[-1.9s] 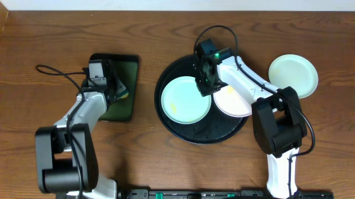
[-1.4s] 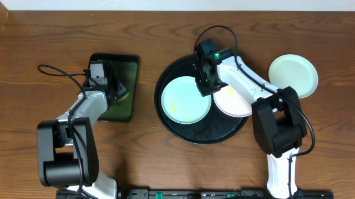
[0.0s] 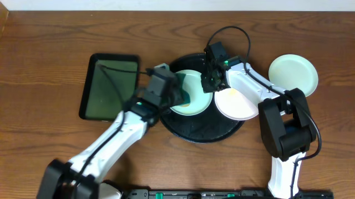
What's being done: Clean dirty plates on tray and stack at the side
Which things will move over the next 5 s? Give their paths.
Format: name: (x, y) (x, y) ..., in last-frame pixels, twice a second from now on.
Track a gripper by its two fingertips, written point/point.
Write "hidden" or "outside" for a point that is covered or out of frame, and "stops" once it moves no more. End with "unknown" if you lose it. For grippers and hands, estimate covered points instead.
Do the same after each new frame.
green and yellow sponge: (180, 90) (184, 92) (179, 94) (176, 82) (187, 91) (169, 90) (180, 83) (185, 94) (155, 89) (127, 88) (105, 97)
mint green plate: (189, 92) (189, 92) (188, 92) (188, 92) (188, 92) (187, 92) (187, 92) (187, 92) (187, 90) (187, 82) (190, 54)
robot's left gripper: (184, 86)/(185, 86) (186, 86)/(187, 86) (174, 92)/(176, 92) (179, 78)/(180, 77) (189, 87)/(190, 87) (168, 85)/(169, 85) (186, 80)/(187, 80) (185, 91)/(186, 91) (157, 79)/(158, 79) (119, 80)/(120, 79) (98, 91)/(99, 90)
robot's right gripper: (210, 87)/(210, 87) (210, 87)/(210, 87) (210, 87)/(210, 87) (209, 87)/(209, 87) (209, 87)/(209, 87) (209, 87)/(209, 87) (209, 87)/(209, 87) (209, 87)/(209, 87) (209, 87)/(209, 87) (209, 68)/(209, 68) (197, 39)/(197, 39)

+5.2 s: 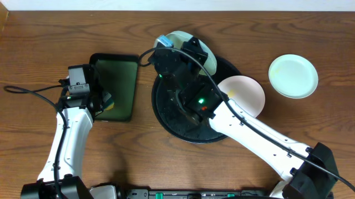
green and yellow sponge: (104, 98) (109, 97) (139, 92) (169, 88) (183, 87) (185, 89) (183, 89) (173, 88) (182, 89) (193, 86) (186, 87)
mint green plate: (190, 55) (195, 72) (192, 79) (190, 85) stops
robot's left gripper: (98, 91)/(99, 91) (104, 89)/(105, 88) (136, 84)/(137, 83) (177, 84)/(178, 83) (177, 86)/(178, 85) (183, 80)/(184, 80) (183, 88)/(184, 88) (174, 84)/(176, 83) (182, 81)/(183, 80) (198, 84)/(199, 84) (180, 81)/(181, 81)
robot's right gripper: (194, 39)/(194, 39) (210, 55)/(210, 55) (211, 76)/(211, 76) (209, 81)/(209, 81) stops

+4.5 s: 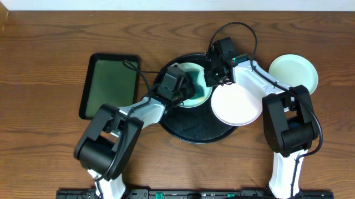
green and yellow sponge: (193, 86) (186, 87) (182, 85) (173, 81) (163, 77) (119, 85) (109, 87) (114, 86) (127, 86) (145, 87) (163, 87)
mint green plate: (189, 85) (189, 85) (189, 85) (189, 84) (188, 83) (187, 64) (191, 59) (193, 68) (192, 76) (189, 81) (185, 86)
robot's left gripper: (198, 84)/(199, 84) (180, 81)/(181, 81) (186, 80)/(187, 80) (202, 85)/(203, 85) (162, 73)/(163, 72) (109, 75)/(110, 74) (103, 76)/(105, 76) (106, 77)/(108, 76) (135, 70)/(136, 70) (173, 74)/(174, 74) (177, 84)/(178, 84)
robot's right gripper: (210, 79)/(210, 79) (210, 79)/(210, 79) (210, 80)/(210, 80) (210, 80)/(210, 80) (210, 72)/(210, 72) (207, 48)/(207, 48) (195, 43)/(195, 43) (205, 54)/(205, 54) (205, 71)/(205, 71) (202, 78)/(202, 78) (202, 77)/(202, 77)

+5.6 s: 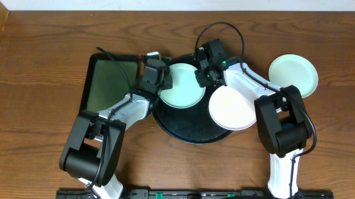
green and yellow sponge: (164, 75) (171, 81) (172, 83) (170, 56) (148, 55) (106, 86) (102, 87) stops
mint green plate: (183, 86) (183, 86) (183, 85) (181, 84) (182, 82) (186, 74) (192, 61) (199, 63) (220, 62) (266, 56) (299, 74)
robot's left gripper: (166, 68)/(167, 68) (174, 77)/(176, 77) (174, 78)/(175, 78) (173, 53)/(174, 53) (158, 48)/(159, 48) (97, 78)/(98, 77) stops
robot's right gripper: (202, 76)/(202, 76) (202, 76)/(202, 76) (202, 77)/(202, 77) (202, 76)/(202, 76) (202, 76)/(202, 76) (203, 52)/(203, 52) (203, 38)/(203, 38) (196, 39)/(196, 39) (234, 46)/(234, 46) (300, 53)/(300, 53) (328, 70)/(329, 71)

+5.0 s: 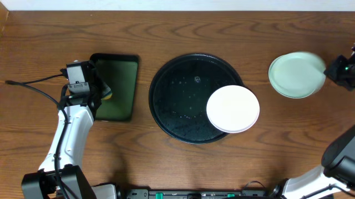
green and yellow sponge: (102, 88) (102, 88) (103, 88) (103, 88) (103, 88) (103, 88) (103, 88) (103, 88) (108, 84) (116, 87) (117, 88)
pale pink plate: (233, 109) (233, 109) (233, 109) (233, 109) (233, 109) (233, 109) (231, 104) (221, 90) (201, 96) (197, 98) (196, 98)
robot's left gripper: (97, 79)/(98, 79) (97, 79)/(98, 79) (97, 80)/(98, 79) (97, 81)/(99, 80) (97, 81)/(99, 80) (97, 81)/(99, 80) (98, 81)/(99, 80) (98, 81)/(99, 80) (103, 75)/(104, 74) (113, 84)/(123, 76) (105, 71)/(117, 63)
robot's right gripper: (328, 70)/(329, 71) (314, 67)/(321, 75) (291, 91)/(301, 97) (255, 103)/(278, 112) (252, 116)/(268, 125) (255, 118)/(262, 123) (257, 119)/(257, 119) (245, 92)/(245, 92) (221, 100)/(221, 100) stops

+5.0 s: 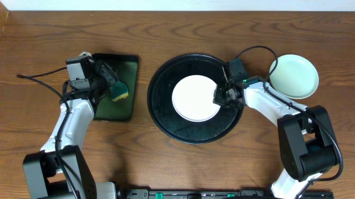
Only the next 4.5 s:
green and yellow sponge: (117, 88) (117, 87) (119, 85) (117, 86) (115, 88) (113, 90) (122, 82) (148, 85) (163, 90) (165, 91)
pale pink plate: (196, 98) (196, 98) (196, 98) (196, 98) (195, 98) (195, 98) (195, 98) (191, 103) (188, 107) (187, 109)
robot's left gripper: (105, 71)/(117, 63) (107, 77)/(118, 70) (113, 76)/(118, 73) (113, 75)/(114, 75) (108, 69)/(109, 68) (108, 79)/(109, 79) (106, 63)/(107, 63) (156, 78)/(157, 78) (167, 82)/(168, 82) (167, 82)/(168, 81)
robot's right gripper: (219, 101)/(219, 101) (219, 100)/(219, 100) (219, 100)/(219, 100) (219, 100)/(219, 100) (219, 99)/(219, 99) (219, 99)/(219, 99) (219, 99)/(219, 99) (212, 99)/(212, 99) (204, 105)/(214, 107) (210, 112)/(210, 112)

